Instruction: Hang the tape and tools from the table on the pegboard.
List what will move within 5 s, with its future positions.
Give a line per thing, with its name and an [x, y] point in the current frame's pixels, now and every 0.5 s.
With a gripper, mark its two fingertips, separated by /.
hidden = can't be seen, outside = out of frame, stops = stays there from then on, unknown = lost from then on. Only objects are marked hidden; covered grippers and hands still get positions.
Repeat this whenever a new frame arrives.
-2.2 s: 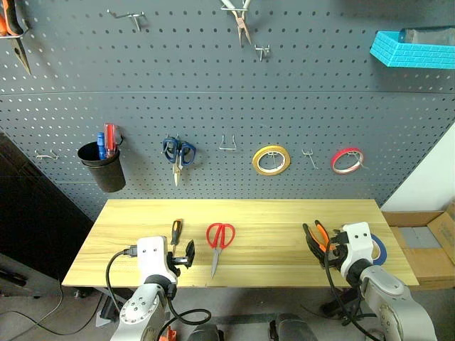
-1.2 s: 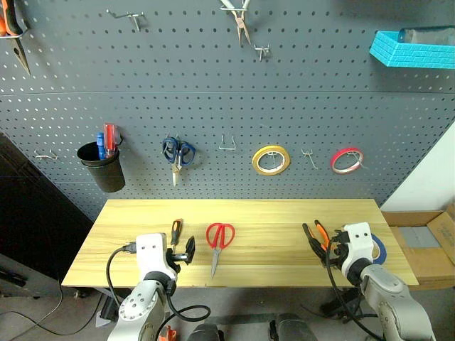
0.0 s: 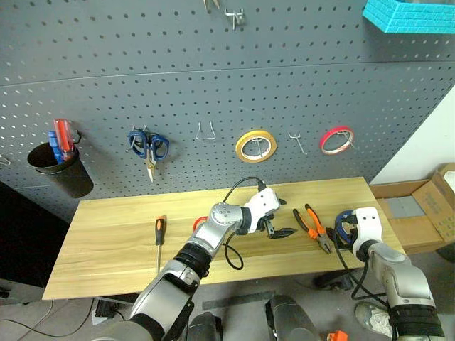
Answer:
blue tape roll: [350, 227] [352, 223] [353, 221] [352, 216] [341, 197] [309, 170] [300, 163] [294, 156] [300, 155] [307, 151] [311, 149]
red-handled scissors: [206, 242] [205, 237] [207, 236] [207, 236] [207, 240] [209, 243] [211, 244] [209, 244] [210, 240] [212, 235] [213, 234]
black and orange screwdriver: [159, 246] [158, 243] [159, 241] [160, 241] [160, 245] [163, 249] hidden [161, 250] [163, 245] [166, 240] [167, 237]
left gripper: [287, 202]/[297, 230] [291, 196]/[302, 224] [295, 196]/[307, 224] [294, 198]/[305, 227] [262, 196]/[277, 221] [242, 173]/[265, 189] [250, 176]/[272, 194] [248, 200]/[267, 220] [247, 216]/[262, 242] [244, 222]/[259, 248] [244, 221]/[260, 247]
right gripper: [326, 229]/[350, 218] [326, 224]/[348, 212] [333, 220]/[348, 210] [337, 217]/[345, 209] [322, 210]/[329, 205] [288, 186]/[295, 178] [283, 183]/[293, 174] [285, 210]/[309, 197] [294, 211]/[316, 201] [299, 215]/[319, 203] [303, 217]/[319, 205]

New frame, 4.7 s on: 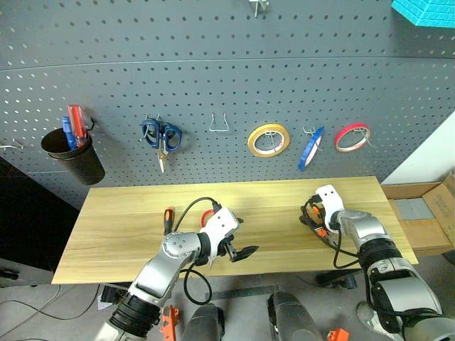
blue tape roll: [311, 148] [311, 149] [309, 148] [317, 150] [315, 152] [314, 151] [316, 150] [322, 150] [320, 150] [316, 149] [315, 149]
orange and black pliers: [321, 227] [321, 227] [274, 218] [233, 114] [212, 71] [215, 77] [220, 94] [228, 105] [228, 108] [224, 109] [223, 109]
left gripper: [243, 221]/[259, 247] [245, 220]/[260, 247] [221, 227]/[242, 251] [180, 185]/[210, 197] [188, 162]/[216, 173] [190, 149]/[216, 165] [185, 149]/[213, 165] [190, 148]/[217, 162] [183, 194]/[218, 200] [181, 231]/[215, 234] [190, 242]/[222, 245]
right gripper: [300, 218]/[318, 203] [306, 217]/[319, 206] [257, 214]/[274, 200] [213, 109]/[242, 94] [188, 64]/[221, 47] [195, 70]/[227, 56] [203, 88]/[232, 74] [219, 118]/[252, 102] [239, 185]/[262, 159] [249, 233]/[257, 200] [254, 248]/[258, 215]

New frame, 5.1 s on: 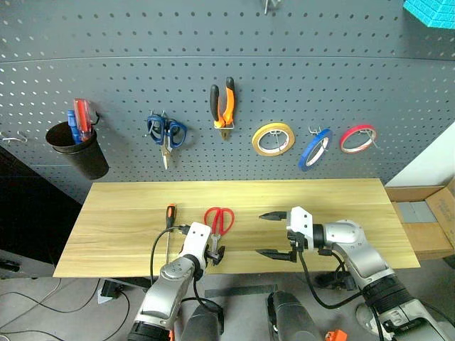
blue tape roll: [315, 149] [315, 149] [315, 149] [319, 153] [321, 160] [318, 161] [314, 162] [314, 162] [312, 161] [316, 156] [318, 149]
orange and black pliers: [223, 109] [223, 109] [223, 109] [230, 112] [237, 121] [233, 123] [231, 124] [231, 124] [230, 124] [229, 115] [227, 106]
red-handled scissors: [218, 232] [218, 232] [218, 229] [194, 213] [160, 165] [161, 156] [171, 167] [176, 155] [176, 152] [173, 144] [167, 139]
black and orange screwdriver: [168, 234] [168, 234] [168, 234] [173, 234] [177, 236] [175, 239] [174, 240] [174, 240] [174, 240] [173, 235] [170, 232]
left gripper: [193, 244]/[224, 247] [208, 243]/[220, 244] [208, 239]/[215, 240] [182, 224]/[188, 227] [146, 175]/[154, 179] [149, 166]/[157, 170] [159, 177]/[166, 180] [148, 165]/[175, 178] [147, 204]/[184, 207] [146, 219]/[180, 219] [153, 211]/[183, 211]
right gripper: [255, 250]/[259, 217] [253, 249]/[257, 216] [253, 247]/[257, 215] [250, 222]/[260, 191] [235, 183]/[256, 160] [233, 177]/[255, 153] [233, 179]/[254, 154] [234, 180]/[254, 156] [228, 199]/[246, 171] [217, 217]/[230, 186] [221, 223]/[232, 192]

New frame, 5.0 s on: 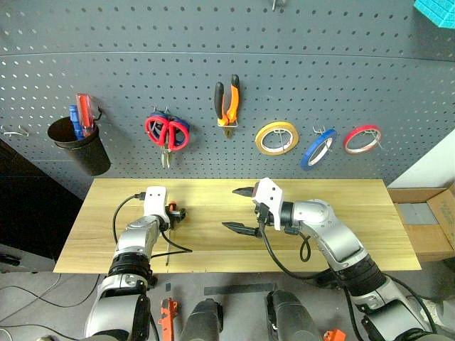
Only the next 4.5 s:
blue tape roll: [318, 149] [318, 149] [323, 149] [322, 154] [322, 158] [320, 159] [316, 158] [314, 157] [312, 159] [308, 163]
orange and black pliers: [227, 106] [227, 106] [231, 104] [234, 110] [238, 116] [236, 117] [231, 117] [229, 117] [229, 119] [229, 126]
red-handled scissors: [167, 139] [167, 139] [170, 136] [174, 139] [179, 142] [178, 143] [174, 144] [172, 144] [174, 146] [177, 151]
black and orange screwdriver: [170, 232] [170, 232] [171, 230] [124, 160] [78, 91] [80, 89] [94, 115] [102, 131] [105, 134] [112, 139]
left gripper: [153, 211]/[183, 211] [158, 211]/[188, 211] [168, 211]/[178, 211] [119, 136]/[132, 140] [70, 62]/[87, 70] [67, 53]/[83, 58] [72, 71]/[87, 74] [71, 85]/[96, 87] [91, 113]/[144, 121] [158, 193]/[198, 194]
right gripper: [221, 223]/[232, 192] [218, 220]/[229, 188] [218, 220]/[229, 188] [200, 186]/[216, 155] [181, 153]/[204, 122] [175, 148]/[199, 117] [180, 151]/[203, 122] [191, 162]/[214, 132] [233, 196]/[254, 170] [264, 204]/[293, 195]

